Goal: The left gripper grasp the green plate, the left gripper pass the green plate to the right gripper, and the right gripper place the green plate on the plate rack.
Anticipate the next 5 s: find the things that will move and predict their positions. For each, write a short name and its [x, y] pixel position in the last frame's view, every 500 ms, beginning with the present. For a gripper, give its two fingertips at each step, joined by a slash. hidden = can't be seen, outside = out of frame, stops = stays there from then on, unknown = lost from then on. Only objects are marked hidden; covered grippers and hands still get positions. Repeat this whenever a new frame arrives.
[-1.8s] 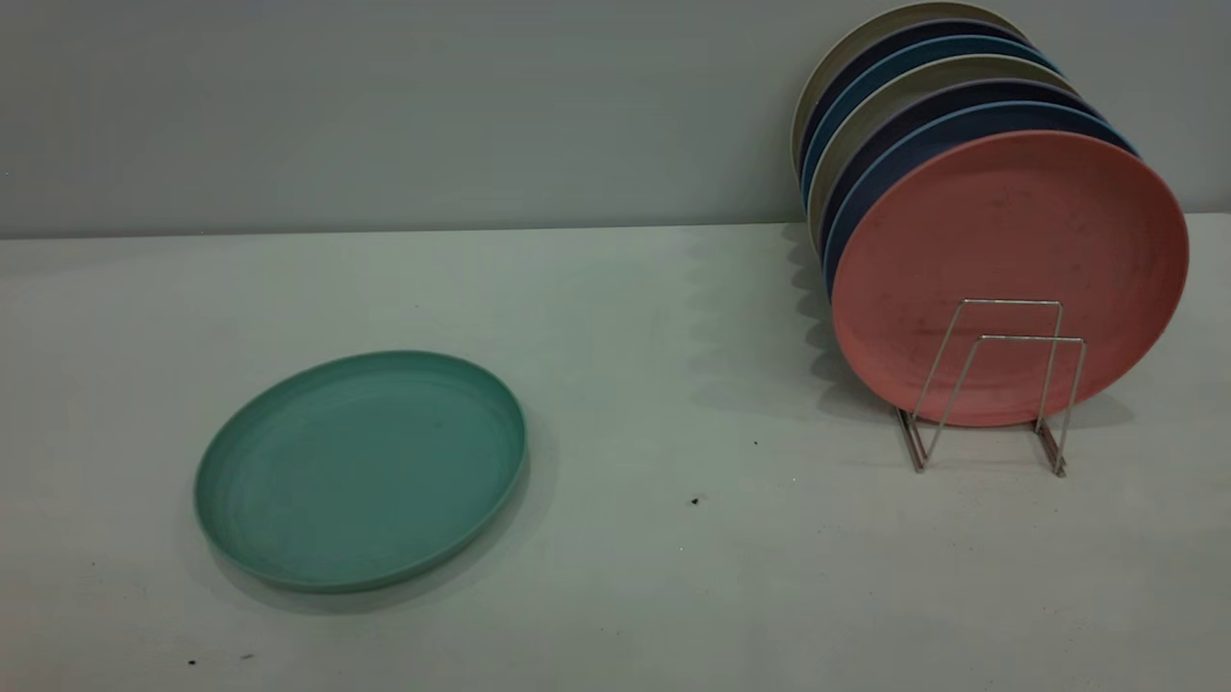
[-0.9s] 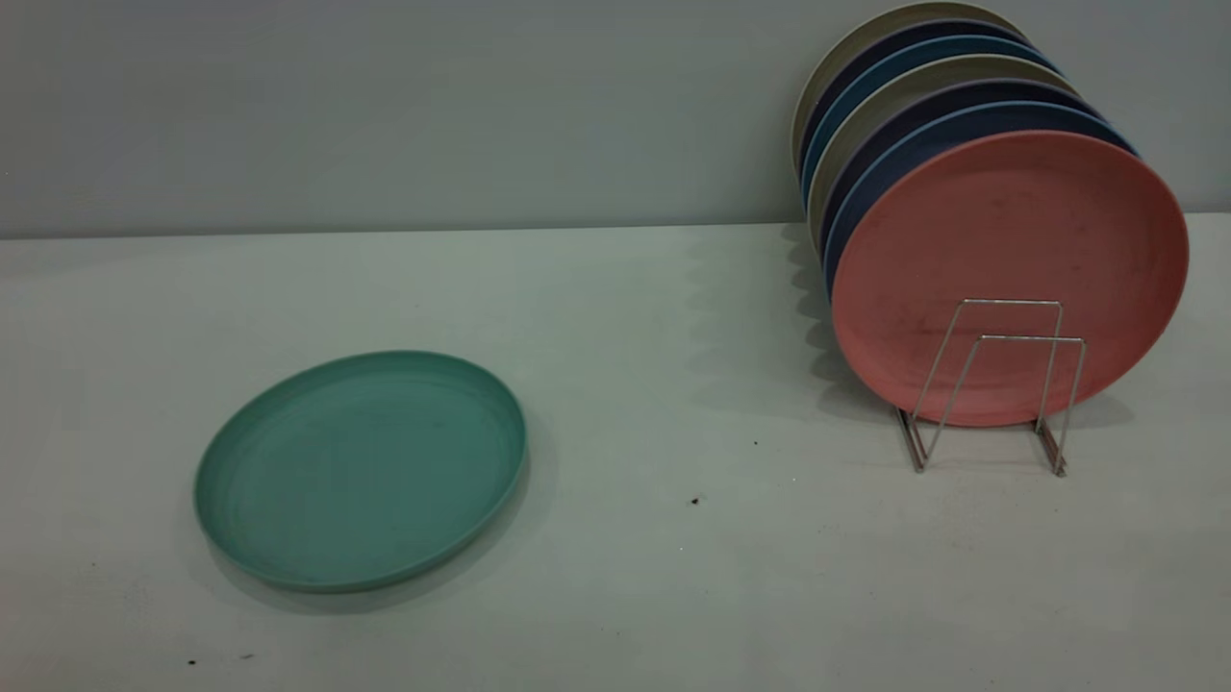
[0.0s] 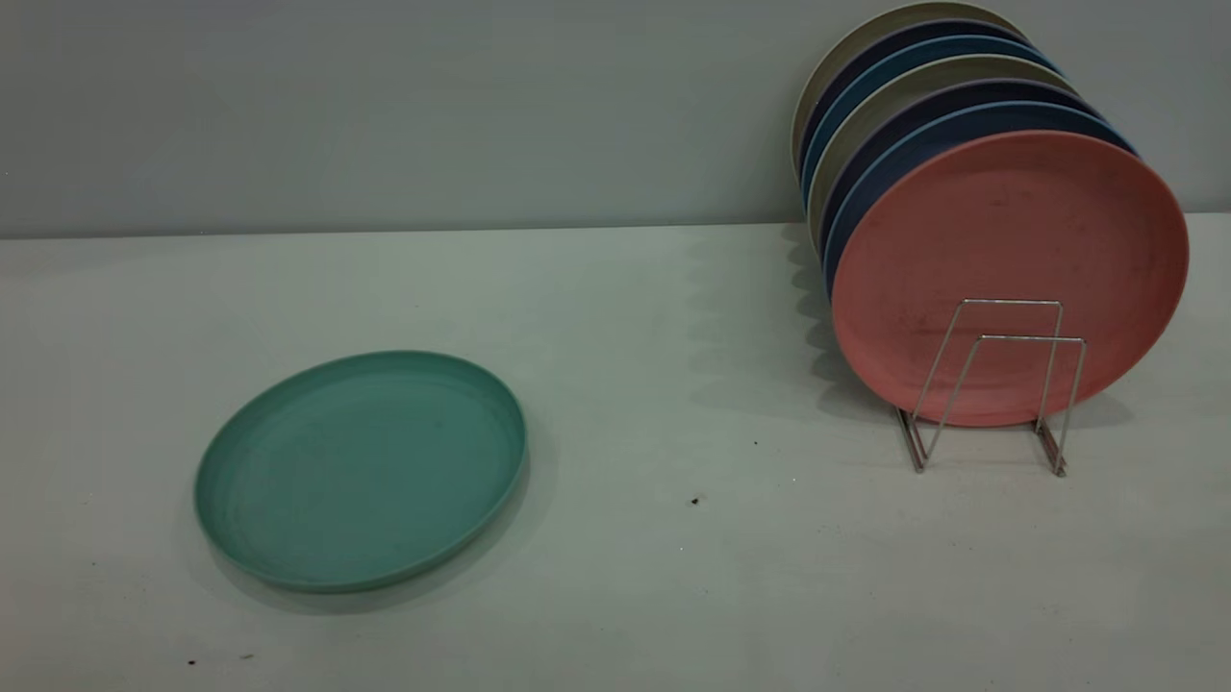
green plate: [362, 471] [362, 471] [362, 471] [362, 471] [365, 470] [372, 468] [387, 463] [405, 409] [445, 331] [553, 330] [698, 334]
robot's left gripper: outside outside outside [61, 478]/[158, 453] [128, 520]/[210, 488] [198, 523]/[266, 491] [256, 503]/[268, 496] [263, 414]/[265, 413] [303, 298]/[304, 297] [413, 296]/[414, 296] [538, 295]/[540, 295]
robot's right gripper: outside outside outside outside outside outside outside outside [1029, 184]/[1075, 206] [925, 253]/[962, 278] [908, 291]/[942, 316]

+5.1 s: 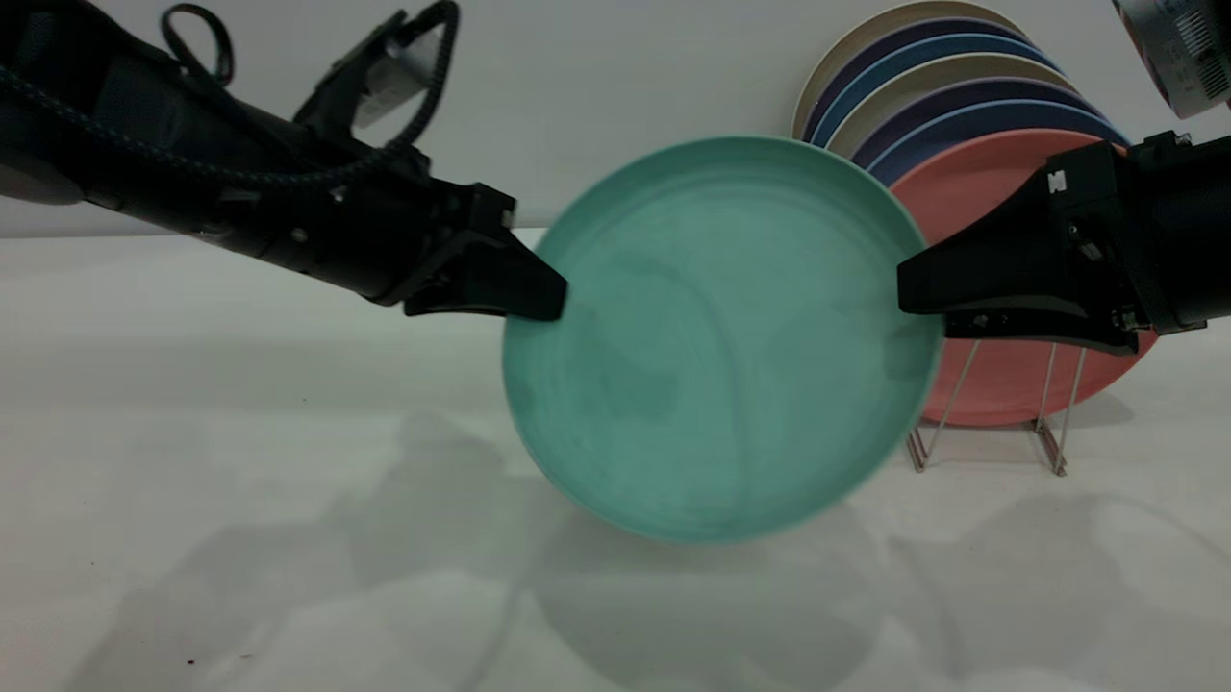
green plate: [723, 338] [770, 329] [803, 323] [801, 324] [810, 335] [878, 354] [1010, 305] [1088, 158] [1071, 127] [1058, 143] [1050, 173]
robot's left gripper: [554, 298]/[556, 298] [607, 292]/[609, 291] [622, 284]/[625, 283] [634, 297]/[664, 288] [515, 383]/[545, 383] [362, 401]/[381, 392] [266, 451]/[309, 445] [256, 451]/[303, 443] stops
robot's right gripper: [907, 290]/[941, 315] [909, 291]/[938, 313] [926, 304]/[934, 310] [924, 305]/[932, 310] [924, 305]/[932, 311] [969, 351]/[977, 352] [1126, 193]/[1128, 186] [1136, 4]/outside [1107, 6]/outside [1087, 28]/[1086, 16] [1072, 68]/[1071, 57]

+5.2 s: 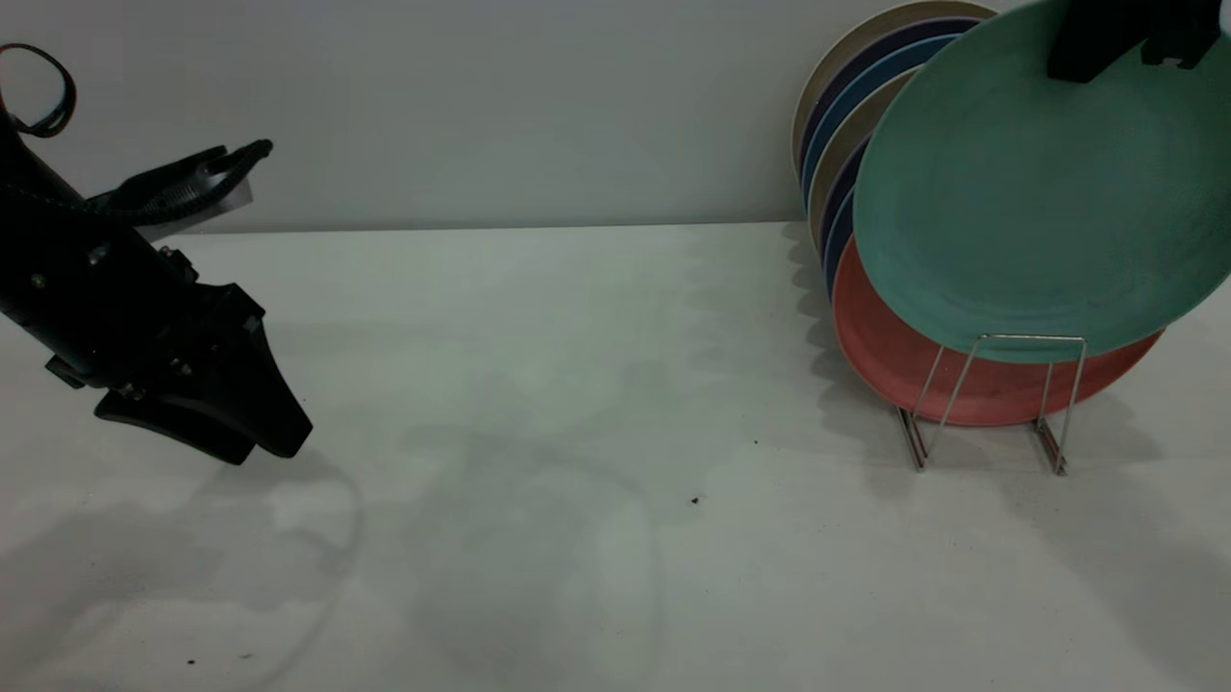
green plate: [1046, 179] [1038, 246] [1029, 313] stops
robot's left gripper: [253, 444]/[301, 437] [253, 443]/[301, 436] [213, 448]/[267, 441] [16, 306]/[87, 315] outside outside outside outside outside outside outside
robot's right gripper: [1068, 70]/[1066, 58] [1055, 107]/[1052, 78] [1044, 149]/[1056, 129] [1070, 153]/[1112, 148] outside outside outside outside outside outside outside

